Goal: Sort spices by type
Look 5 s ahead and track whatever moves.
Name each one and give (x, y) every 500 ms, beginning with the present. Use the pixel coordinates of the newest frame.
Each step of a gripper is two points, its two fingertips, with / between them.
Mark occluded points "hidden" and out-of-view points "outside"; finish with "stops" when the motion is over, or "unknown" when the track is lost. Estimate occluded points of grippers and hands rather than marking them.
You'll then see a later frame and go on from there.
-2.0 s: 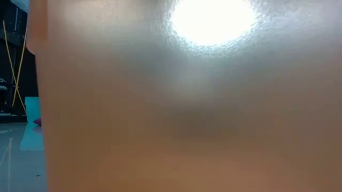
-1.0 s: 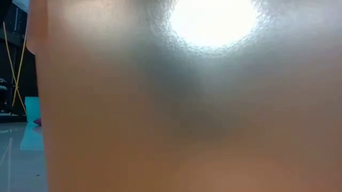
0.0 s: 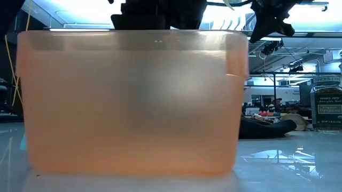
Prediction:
glass oregano jar with green label: (328, 103) (328, 103) (328, 103) (328, 103) (328, 103) (327, 104) (322, 104) (319, 105) (319, 105) (291, 82) (221, 23)
tan paper packet: (294, 122) (294, 122) (294, 122) (294, 122) (294, 122) (293, 122) (290, 122) (287, 122) stops
left gripper: (170, 77)/(175, 77) (150, 47)/(184, 11) outside outside outside (154, 9)/(149, 34) (156, 6)/(151, 32) stops
right gripper: (251, 43)/(292, 35) (248, 39)/(286, 34) (277, 43)/(305, 34) (289, 51)/(308, 43) (300, 59)/(312, 52) (310, 67)/(316, 61) (312, 74)/(318, 70) (315, 81)/(320, 79) (319, 92)/(320, 89) (292, 74)/(298, 76) (220, 12)/(240, 29)

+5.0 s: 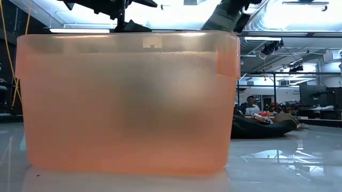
translucent orange plastic bin: (127, 101) (136, 101) (145, 101) (154, 101) (154, 101) (154, 101) (154, 101) (154, 101) (158, 101) (163, 101) (166, 101)
left gripper: (158, 6)/(152, 31) (158, 6)/(152, 31) (158, 6)/(152, 31) (158, 6)/(152, 31) (142, 12)/(134, 38) (126, 22)/(117, 48) (93, 77)/(104, 82) (85, 105)/(105, 102) (95, 110)/(112, 107) (102, 111)/(109, 109) (104, 110)/(109, 108)
right gripper: (220, 12)/(240, 29) (215, 30)/(232, 42) (211, 48)/(224, 54) (206, 67)/(216, 67) (217, 63)/(227, 63) (225, 59)/(236, 59) (196, 64)/(211, 66) (188, 75)/(202, 76) (192, 82)/(205, 82) (200, 88)/(211, 88) (197, 85)/(208, 85)

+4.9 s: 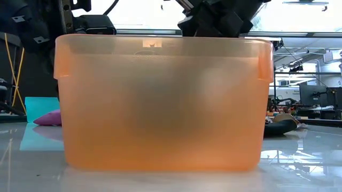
translucent orange plastic bin: (163, 101) (176, 102) stops
tan paper packet: (287, 122) (287, 122) (287, 122) (287, 122) (287, 122) (287, 122) (289, 122) (297, 122) hidden hidden hidden
left gripper: (103, 111)/(108, 109) (110, 104)/(115, 102) (107, 81)/(116, 78) (104, 59)/(118, 53) (113, 65)/(129, 52) (115, 72)/(134, 53) (110, 77)/(126, 64) (110, 80)/(121, 68) (112, 82)/(120, 74) (119, 78)/(127, 70) (120, 77)/(128, 69)
right gripper: (198, 88)/(208, 88) (192, 72)/(206, 72) (230, 83)/(244, 83) (267, 93)/(282, 93) (264, 110)/(283, 109) (267, 122)/(292, 119) (270, 123)/(290, 122) (281, 120)/(291, 119) (264, 94)/(270, 94) outside outside

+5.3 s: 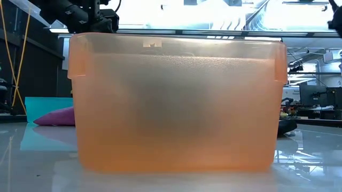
left gripper: (120, 77)/(128, 69) (120, 77)/(128, 69) (121, 71)/(130, 57) (127, 47)/(137, 9) (134, 55)/(145, 21) (133, 61)/(145, 32) (131, 65)/(143, 41) (128, 68)/(138, 49) (124, 70)/(133, 57) (120, 72)/(128, 65) (120, 72)/(127, 67)
right gripper: outside outside outside (247, 93)/(264, 93) (229, 113)/(250, 113) (227, 117)/(245, 117) (225, 109)/(236, 109) (228, 100)/(237, 100) (244, 110)/(254, 110) (256, 118)/(267, 118) (253, 121)/(264, 121)

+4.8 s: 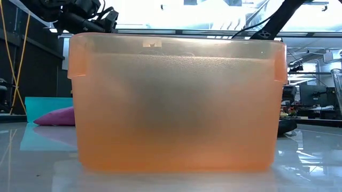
crinkled brown spice packet: hidden hidden hidden hidden hidden (292, 121) (301, 121) (301, 121) (301, 121) (302, 103) (311, 35)
right gripper: (254, 120)/(265, 120) (252, 121)/(262, 121) (251, 122)/(262, 122) (254, 121)/(263, 121) (256, 120)/(265, 120) (279, 108)/(287, 109) (287, 94)/(298, 96) (291, 117)/(316, 120) (287, 120)/(311, 120) (292, 100)/(300, 100) (296, 39)/(303, 39)

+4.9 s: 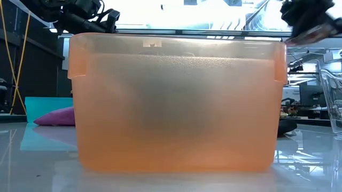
left gripper: (120, 72)/(127, 67) (120, 72)/(127, 67) (120, 72)/(127, 67) (120, 72)/(127, 67) (122, 69)/(129, 59) (128, 56)/(136, 19) (134, 45)/(136, 0) (99, 48)/(107, 0) (91, 67)/(97, 26) (87, 76)/(92, 39) (85, 77)/(91, 40)
right gripper: (293, 37)/(300, 37) (309, 47)/(314, 47) (326, 57)/(328, 57) (341, 67)/(341, 67) outside (234, 30)/(239, 38) (187, 59)/(195, 67) (204, 27)/(211, 59) (227, 21)/(238, 51) (244, 27)/(253, 56) (254, 17)/(255, 57)

